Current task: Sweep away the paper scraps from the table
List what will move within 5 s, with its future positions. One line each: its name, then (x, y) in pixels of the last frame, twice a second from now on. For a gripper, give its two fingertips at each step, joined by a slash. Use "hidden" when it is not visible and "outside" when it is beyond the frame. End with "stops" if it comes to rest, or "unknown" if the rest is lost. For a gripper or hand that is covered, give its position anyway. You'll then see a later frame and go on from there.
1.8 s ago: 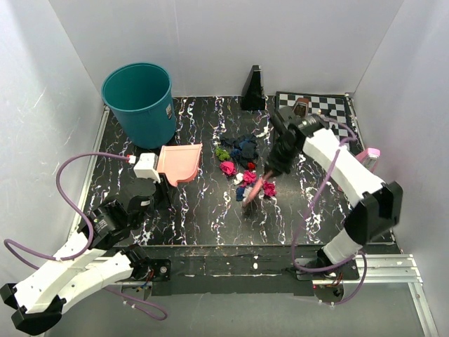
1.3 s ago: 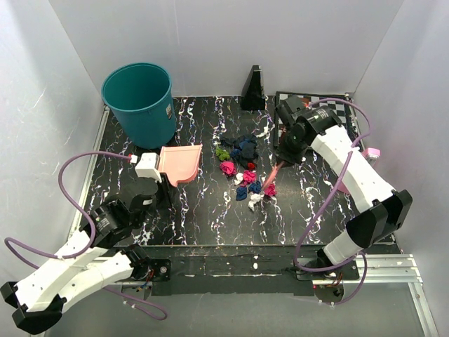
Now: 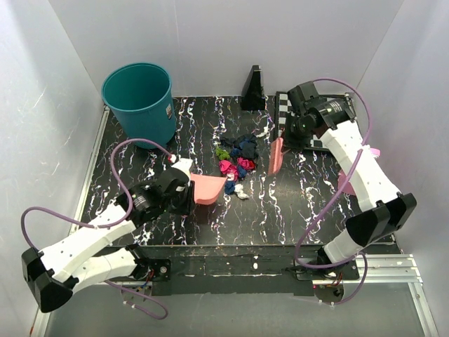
pink dustpan: (205, 189) (217, 217) (221, 214) (229, 203) (226, 197) (227, 188) (227, 183) (221, 209) (223, 203) (225, 197) (227, 191)
pink hand brush: (278, 154) (272, 158) (265, 154) (247, 177) (247, 180) (265, 165) (271, 163) (262, 168) (243, 177) (247, 170) (265, 163)
pink paper scrap: (225, 166) (225, 166) (222, 166) (211, 166) (208, 166) hidden hidden (208, 166) stops
pink paper scrap: (232, 172) (232, 172) (229, 172) (220, 171) (218, 172) hidden hidden (220, 175) (215, 176) (215, 174) (219, 173)
pink paper scrap: (246, 164) (246, 164) (241, 164) (225, 164) (223, 164) (226, 163) (227, 163) (227, 164) hidden hidden (229, 173)
red paper scrap: (251, 166) (251, 166) (251, 166) hidden hidden hidden hidden (232, 175) hidden hidden hidden
white paper scrap: (241, 192) (241, 192) (240, 193) (240, 196) (228, 205) (229, 195) (228, 191) (221, 215) (224, 210) (228, 206) (230, 201)
dark blue paper scrap: (241, 171) (241, 171) (238, 171) (226, 170) (222, 169) hidden hidden (221, 168) (216, 169) (217, 167) (221, 165)
large black paper scrap: (248, 151) (248, 151) (248, 151) hidden hidden (239, 184) (240, 184) (237, 183) (235, 190) (234, 193) (236, 187)
small black paper scrap: (239, 159) (239, 159) (239, 159) hidden (234, 161) (234, 162) (234, 161) (235, 163) hidden hidden (236, 180)
robot's left gripper: (188, 204)/(194, 205) (195, 224)/(201, 227) (200, 222)/(206, 225) (208, 214)/(213, 217) (207, 211)/(212, 214) (206, 205)/(211, 208) (207, 198)/(213, 201) (200, 222)/(206, 225) (205, 217)/(210, 220) (206, 213)/(211, 216) (208, 208)/(214, 211)
robot's right gripper: (284, 150)/(285, 150) (281, 156)/(282, 156) (271, 154)/(272, 154) (249, 173)/(249, 173) (253, 174)/(253, 174) (278, 155)/(278, 154) (276, 160)/(277, 160) (266, 162)/(266, 162) (240, 177)/(241, 176) (241, 174)/(241, 174) (277, 158)/(278, 158)

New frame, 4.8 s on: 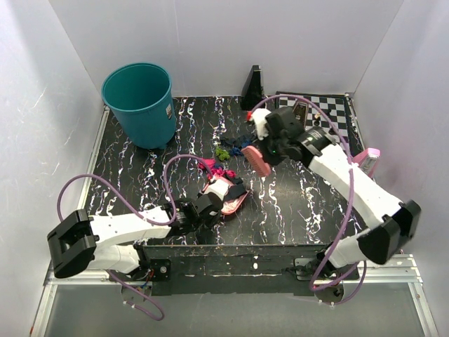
pink dustpan: (226, 196) (228, 184) (202, 122) (160, 70) (153, 60) (152, 72) (156, 105) (161, 137) (179, 162) (207, 187) (217, 207)
pink hand brush: (257, 159) (275, 168) (274, 179) (269, 183) (269, 184) (259, 180) (241, 174) (222, 168) (247, 161) (288, 152) (291, 163)
pink paper scrap: (206, 164) (206, 164) (206, 164) (206, 164) (206, 164) (210, 165) (216, 166) (222, 167) (236, 163) (243, 160) (243, 159)
pink paper scrap: (219, 173) hidden (221, 176) (221, 176) (221, 176) (222, 176) (223, 176) (224, 176) (235, 175) (241, 176) (242, 176)
pink paper scrap: (229, 173) hidden (228, 174) (228, 174) (228, 174) (229, 174) (230, 175) (231, 175) (245, 179) (262, 183) (264, 183)
red paper scrap: hidden hidden (189, 112) (149, 72) hidden hidden hidden hidden hidden hidden hidden
white paper scrap: (229, 206) (231, 195) (204, 131) (164, 73) hidden hidden hidden hidden hidden hidden hidden
dark blue paper scrap: (220, 166) (222, 165) (222, 165) (222, 165) (222, 165) (224, 166) (228, 167) (232, 167) (243, 168) (253, 168) (254, 168)
large black paper scrap: (235, 192) (237, 180) (208, 113) (162, 56) hidden hidden hidden hidden hidden hidden hidden
robot's left gripper: (207, 211)/(213, 214) (209, 201)/(215, 204) (188, 148)/(195, 149) (153, 94)/(158, 92) (155, 88)/(154, 83) (157, 73)/(157, 68) (156, 128)/(161, 127) (152, 167)/(158, 166) (169, 179)/(175, 179) (189, 200)/(194, 203) (196, 215)/(201, 218)
robot's right gripper: (265, 158)/(265, 158) (281, 168)/(282, 168) (282, 177)/(283, 177) (277, 181)/(278, 181) (278, 182)/(279, 182) (276, 178)/(277, 178) (224, 164)/(225, 164) (212, 154)/(212, 154) (241, 147)/(242, 147) (285, 138)/(286, 138) (289, 154)/(290, 153)

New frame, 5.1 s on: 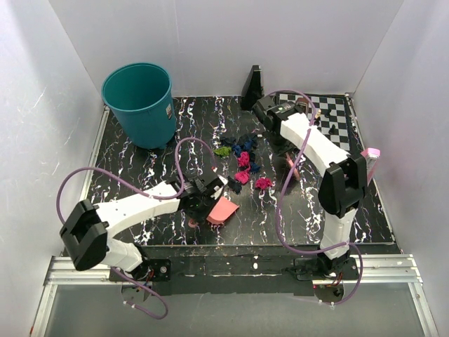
pink dustpan: (218, 210) (224, 205) (227, 201) (227, 200) (226, 195) (225, 191) (219, 175) (181, 119) (146, 64) (151, 67) (186, 72)
pink hand brush: (291, 164) (259, 173) (253, 169) hidden (236, 166) (246, 160) (264, 146) (266, 151) (269, 155) (267, 155) (272, 129)
green paper scrap: (222, 151) (221, 151) (222, 151) (222, 151) (214, 152) (209, 153) hidden (209, 153) stops
pink paper scrap: (243, 159) hidden (236, 157) (237, 156) (233, 171) (231, 178) (219, 167) (177, 113) (140, 65) hidden hidden
pink paper scrap: (242, 176) hidden hidden hidden hidden hidden hidden (222, 180) stops
pink paper scrap: (264, 183) (253, 188) (241, 194) (236, 195) (234, 191) (233, 187) (226, 171) (188, 122) (145, 67) hidden hidden
dark blue paper scrap: (254, 168) (236, 168) (229, 167) (228, 166) hidden hidden hidden (217, 172) stops
dark blue paper scrap: (241, 148) hidden hidden (239, 147) hidden (225, 161) hidden (224, 164) stops
black paper scrap: (248, 140) hidden hidden hidden hidden (232, 154) stops
robot's left gripper: (196, 217)/(201, 220) (202, 214)/(207, 217) (206, 210)/(211, 213) (206, 209)/(211, 212) (203, 206)/(208, 209) (204, 203)/(210, 206) (196, 192)/(202, 195) (165, 144)/(172, 146) (145, 91)/(149, 87) (153, 89)/(151, 84) (179, 99)/(181, 97)
robot's right gripper: (287, 155)/(288, 155) (262, 168)/(262, 167) (246, 171)/(246, 171) (259, 144)/(260, 143) (243, 161)/(243, 161) (251, 158)/(252, 157) (272, 144)/(273, 144) (273, 150)/(274, 150) (278, 155)/(279, 155) (276, 156)/(277, 155) (274, 123)/(275, 123)

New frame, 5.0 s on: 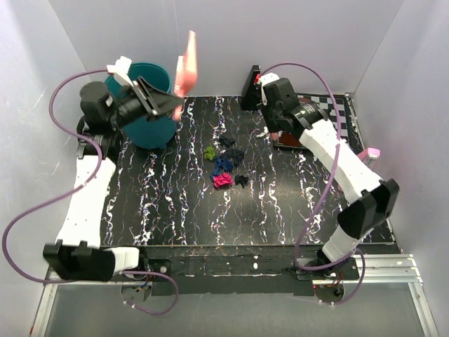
pink dustpan: (186, 72) (196, 162) (196, 173) (197, 184) (207, 197) (208, 203) (211, 198) (214, 193) (217, 185) (217, 167) (195, 131)
pink hand brush: (272, 129) hidden hidden (234, 120) (233, 141) (229, 147) (229, 158) (230, 170) (248, 156) (265, 146) (271, 147)
green paper scrap: (209, 153) hidden hidden (209, 153) (209, 153) (208, 154) (205, 157) (202, 161) hidden hidden (205, 164)
pink paper scrap: (222, 180) (222, 180) (222, 180) (222, 180) (222, 180) (223, 181) (224, 183) (223, 188) (221, 187) (218, 172) (196, 133)
thin white paper scrap: (263, 133) (263, 133) (249, 141) (241, 146) (241, 148) (241, 156) hidden hidden (234, 173) (236, 160) (216, 119)
black paper scrap: (227, 141) (227, 141) (227, 141) (227, 141) (226, 143) (222, 150) hidden hidden (217, 178) (216, 162) (192, 123)
black paper scrap: (234, 154) (234, 154) (234, 154) (234, 154) (233, 155) (233, 158) hidden hidden (224, 178) (223, 164) (201, 122)
robot's left gripper: (180, 101)/(182, 98) (185, 183)/(190, 183) (182, 196)/(188, 196) (180, 203)/(186, 203) (188, 215)/(194, 216) (190, 219)/(196, 220) (191, 213)/(196, 215) (197, 207)/(202, 209) (200, 199)/(206, 201) (197, 188)/(203, 190) (175, 148)/(182, 149)
robot's right gripper: (274, 123)/(275, 123) (267, 115)/(267, 114) (254, 126)/(254, 126) (240, 111)/(241, 111) (234, 134)/(234, 133) (233, 138)/(233, 138) (245, 148)/(246, 147) (232, 167)/(232, 166) (250, 160)/(250, 160) (276, 142)/(276, 142) (282, 147)/(282, 147)

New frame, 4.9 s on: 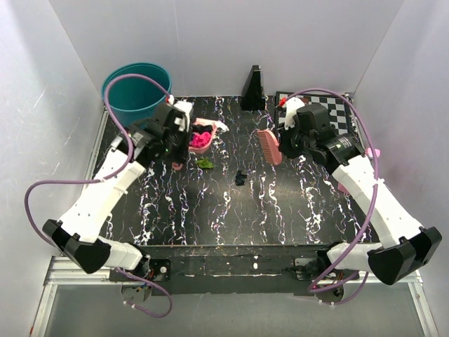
pink dustpan: (199, 137) (170, 97) (150, 82) (143, 69) (153, 66) (161, 92) (185, 122) (204, 149) (209, 171) (215, 188) (217, 193)
pink hand brush: (271, 146) (269, 153) (265, 158) (248, 155) (203, 152) (206, 166) (222, 174) (239, 177) (252, 154) hidden hidden
green paper scrap: (205, 164) (205, 164) (205, 164) (205, 164) (205, 164) (212, 166) (226, 165) (236, 164) (239, 150) (239, 145) hidden
pink paper scrap: (200, 139) (169, 97) (144, 88) hidden hidden hidden hidden hidden hidden hidden hidden
thin white paper scrap: (221, 126) (187, 79) hidden hidden hidden hidden hidden hidden hidden hidden hidden
small black paper scrap: (241, 178) (241, 178) (241, 178) (241, 178) (241, 178) (241, 178) hidden hidden (254, 157) stops
black paper scrap: (197, 128) (162, 88) hidden hidden hidden hidden hidden hidden hidden hidden hidden
black paper scrap: (206, 128) (171, 85) hidden hidden hidden hidden hidden hidden hidden hidden hidden
robot's left gripper: (179, 155)/(186, 156) (158, 105)/(164, 104) (149, 108)/(150, 103) (145, 90)/(143, 86) (156, 96)/(159, 95) (161, 124)/(164, 123) (184, 145)/(187, 144) (196, 175)/(200, 175) (198, 195)/(204, 196) (200, 207)/(206, 209) (199, 207)/(205, 208)
robot's right gripper: (281, 147)/(282, 147) (280, 154)/(281, 153) (276, 159)/(276, 158) (261, 156)/(262, 155) (214, 144)/(214, 144) (214, 159)/(215, 159) (246, 152)/(247, 152) (248, 169)/(249, 169) (256, 144)/(257, 144) (272, 131)/(272, 130) (246, 115)/(246, 114)

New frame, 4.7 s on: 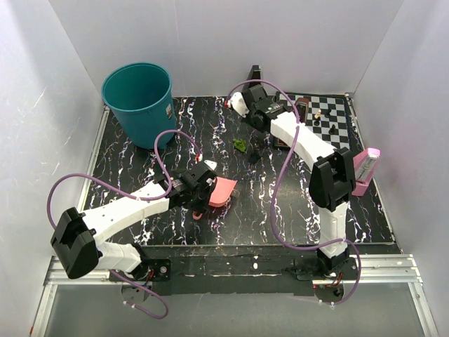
pink dustpan: (218, 192) (216, 194) (220, 194) (225, 191) (228, 190) (232, 191) (233, 191) (227, 183) (203, 125) (155, 61) (146, 58)
pink hand brush: hidden hidden hidden hidden (261, 146) (251, 159) (251, 172) (276, 152) (275, 160) (272, 162) (271, 162)
green paper scrap: (239, 145) hidden hidden (241, 158) (241, 159) (240, 159) hidden hidden hidden (148, 73) hidden
small black paper scrap: (254, 157) (253, 158) (254, 157) (254, 156) (252, 158) (245, 171) (233, 194) (226, 187) (202, 131) (155, 65) hidden
robot's left gripper: (199, 207)/(205, 209) (197, 208)/(203, 210) (198, 209)/(204, 211) (208, 204)/(213, 207) (210, 204)/(215, 207) (212, 204)/(217, 206) (213, 203)/(218, 205) (208, 199)/(214, 201) (188, 146)/(195, 147) (153, 88)/(155, 84) (151, 83)/(148, 79)
robot's right gripper: (264, 123)/(265, 122) (236, 126)/(236, 126) (247, 148)/(247, 147) (266, 134)/(267, 134) (262, 144)/(262, 143) (246, 155)/(246, 154) (252, 166)/(252, 165) (282, 152)/(282, 151) (283, 159)/(284, 159) (282, 162)/(282, 162) (280, 163)/(281, 162)

